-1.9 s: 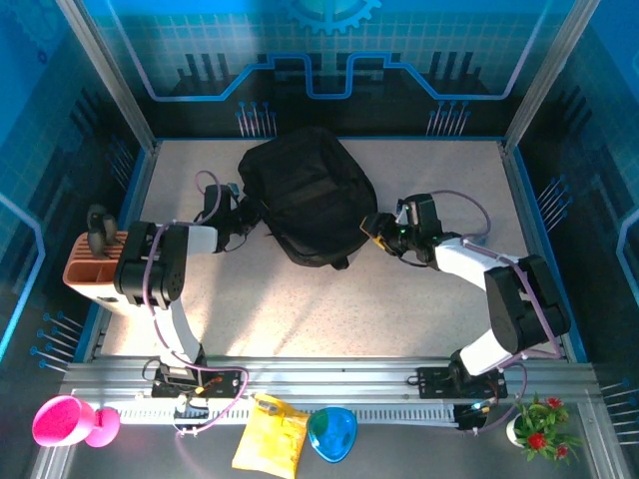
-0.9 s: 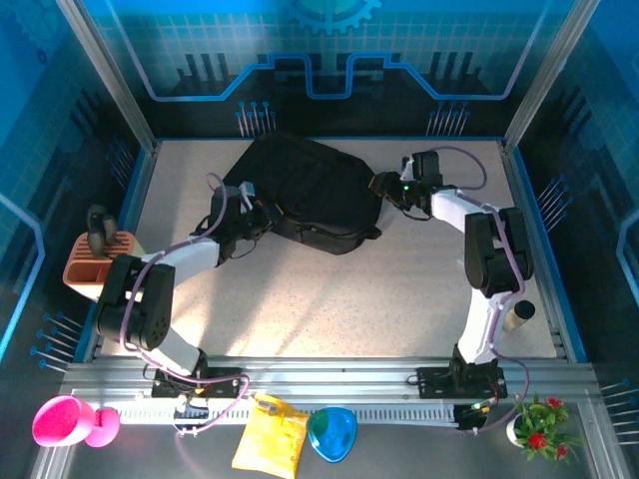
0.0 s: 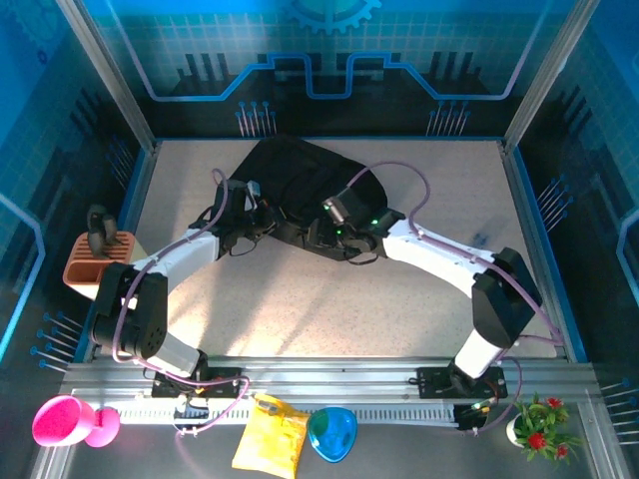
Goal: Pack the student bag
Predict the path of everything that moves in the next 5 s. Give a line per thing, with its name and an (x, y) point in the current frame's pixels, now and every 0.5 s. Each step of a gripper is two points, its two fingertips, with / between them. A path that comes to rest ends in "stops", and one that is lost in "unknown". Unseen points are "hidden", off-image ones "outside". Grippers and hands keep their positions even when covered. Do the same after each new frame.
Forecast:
black backpack: (308, 198) (308, 199) (308, 200) (308, 200) (308, 201) (309, 201) (309, 201) (308, 198) (306, 188) (298, 189) (297, 190)
robot's left gripper: (284, 217)/(284, 217) (285, 219)/(285, 219) (286, 220)/(286, 220) (286, 219)/(286, 219) (285, 219)/(285, 219) (282, 219)/(282, 219) (282, 220)/(282, 219) (282, 220)/(282, 220) (262, 205)/(274, 197) (258, 240)/(272, 224) (284, 245)/(293, 230)
robot's right gripper: (317, 236)/(337, 240) (301, 235)/(320, 242) (312, 242)/(324, 246) (310, 242)/(318, 244) (325, 244)/(326, 244) (355, 250)/(355, 250) (375, 247)/(376, 247) (383, 234)/(384, 234) (340, 242)/(340, 242) (303, 241)/(303, 241) (299, 245)/(299, 245)

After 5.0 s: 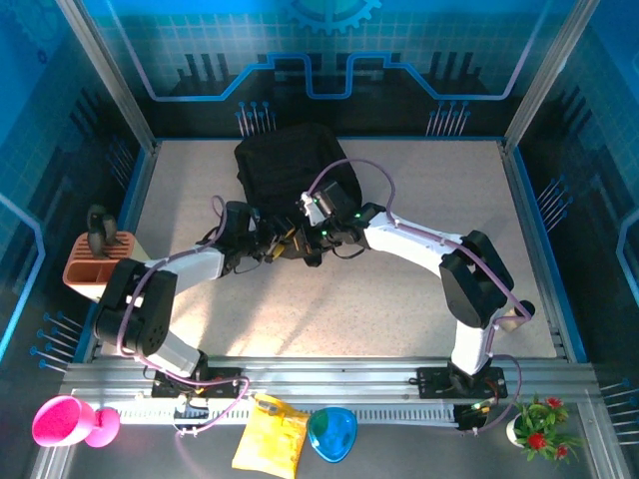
black backpack: (297, 190) (297, 191) (303, 190) (309, 189) (311, 189) (310, 189) (310, 190) (310, 191) (309, 193) (309, 201) (310, 208)
robot's left gripper: (284, 245)/(293, 229) (285, 246)/(288, 242) (290, 244)/(293, 240) (262, 230)/(274, 218) (265, 246)/(277, 228) (275, 244)/(279, 237) (277, 242)/(278, 240) (277, 242)/(278, 241) (277, 249)/(278, 248) (283, 264)/(286, 263) (269, 256)/(289, 250)
robot's right gripper: (299, 244)/(299, 244) (332, 249)/(332, 249) (352, 239)/(352, 240) (314, 245)/(314, 245) (298, 244)/(298, 244) (308, 248)/(308, 248) (332, 245)/(332, 245) (344, 233)/(344, 233) (356, 214)/(358, 214) (370, 214)/(371, 214) (354, 216)/(374, 217)

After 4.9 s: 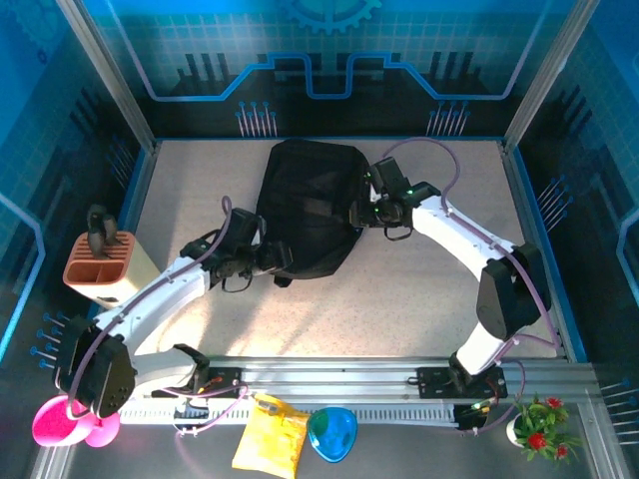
robot's left gripper: (267, 265)/(287, 259) (300, 200)/(319, 195) (316, 192)/(332, 187) (311, 195)/(327, 189) (326, 197)/(335, 193) (329, 198)/(331, 197) (327, 196)/(327, 196) (315, 196)/(315, 196) (272, 201)/(272, 201) (255, 211)/(257, 210) (275, 234)/(287, 231)
robot's right gripper: (357, 218)/(376, 218) (355, 208)/(375, 212) (358, 221)/(377, 225) (358, 219)/(376, 224) (357, 221)/(375, 225) (357, 221)/(374, 226) (360, 229)/(376, 234) (364, 231)/(376, 234) (369, 228)/(381, 230) (365, 222)/(380, 224) (350, 225)/(369, 227)

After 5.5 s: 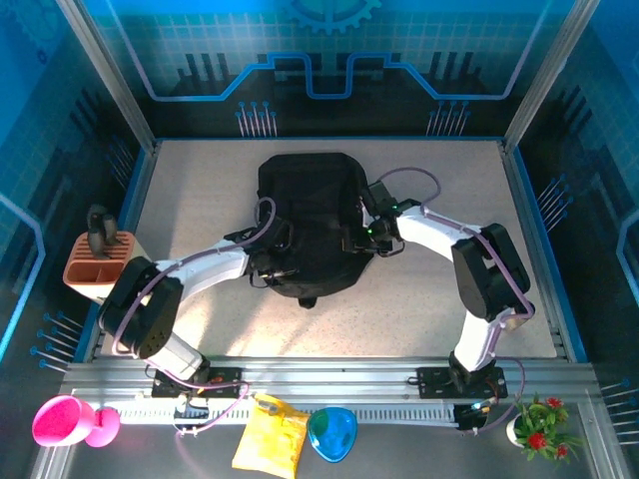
black backpack: (316, 225) (318, 228) (319, 230) (320, 230) (321, 229) (321, 228) (321, 228) (321, 228) (321, 228) (329, 226) (334, 225)
small translucent plastic case: hidden hidden hidden hidden hidden hidden (472, 249) (472, 249) (472, 249) (435, 243) (413, 238)
robot's left gripper: (282, 268)/(295, 265) (285, 209)/(302, 207) (292, 208)/(303, 207) (291, 207)/(291, 207) (261, 214)/(261, 214) (233, 213)/(260, 206) (237, 219)/(269, 214) (243, 218)/(276, 214) (256, 238)/(286, 232) (283, 262)/(308, 252) (294, 260)/(320, 247)
robot's right gripper: (350, 248)/(367, 249) (355, 249)/(372, 251) (355, 249)/(372, 251) (358, 250)/(374, 252) (360, 246)/(376, 247) (381, 221)/(407, 225) (443, 252)/(472, 262) (459, 251)/(481, 264) (459, 253)/(473, 261) (437, 237)/(452, 244) (397, 221)/(413, 226)

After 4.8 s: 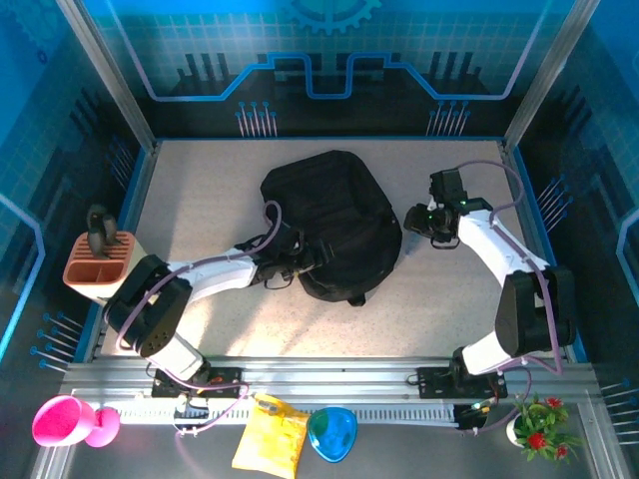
small translucent plastic case: (413, 238) (413, 239) (413, 240) (414, 243) (420, 245) (393, 232) (367, 225) (353, 221) (344, 206) (350, 209) (357, 213)
robot's left gripper: (303, 266)/(327, 255) (286, 251)/(313, 239) (281, 239)/(311, 229) (277, 234)/(307, 224) (280, 232)/(309, 221) (314, 225)/(338, 213) (340, 216)/(352, 205) (345, 207)/(348, 204) (330, 188)/(331, 184) (326, 181)/(328, 175) (300, 203)/(314, 192)
robot's right gripper: (411, 225)/(426, 231) (400, 224)/(421, 231) (404, 230)/(423, 238) (407, 237)/(424, 242) (411, 243)/(424, 246) (396, 226)/(409, 228) (348, 228)/(359, 226) (340, 224)/(361, 222) (346, 198)/(357, 212) (343, 194)/(345, 200) (356, 209)/(359, 213)

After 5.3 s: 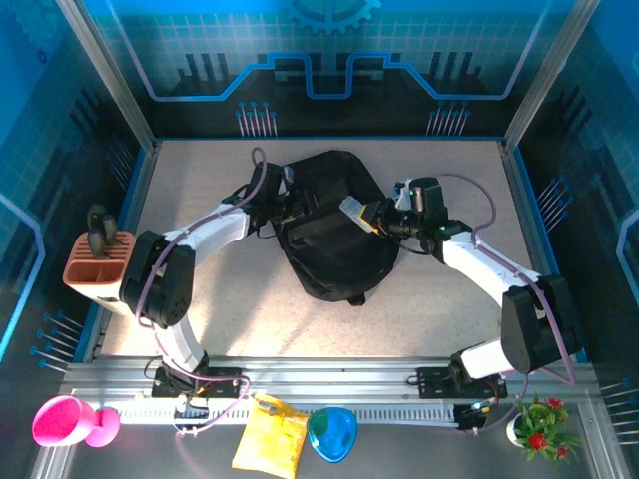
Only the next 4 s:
small translucent plastic case: (360, 215) (355, 219) (350, 224) (355, 238) (351, 229) (347, 227) (350, 223) hidden hidden
robot's left gripper: (301, 209)/(314, 205) (311, 219)/(316, 218) (324, 230)/(326, 230) (315, 223)/(324, 223) (313, 219)/(324, 221) (305, 219)/(320, 220) (277, 209)/(299, 205) (261, 220)/(282, 212) (250, 238)/(268, 226)
robot's right gripper: (361, 215)/(364, 219) (363, 213)/(367, 216) (345, 219)/(350, 223) (354, 238)/(358, 242) (348, 226)/(351, 230) (335, 214)/(343, 224) (353, 223)/(361, 231) (335, 217)/(337, 218) (334, 209)/(344, 212)

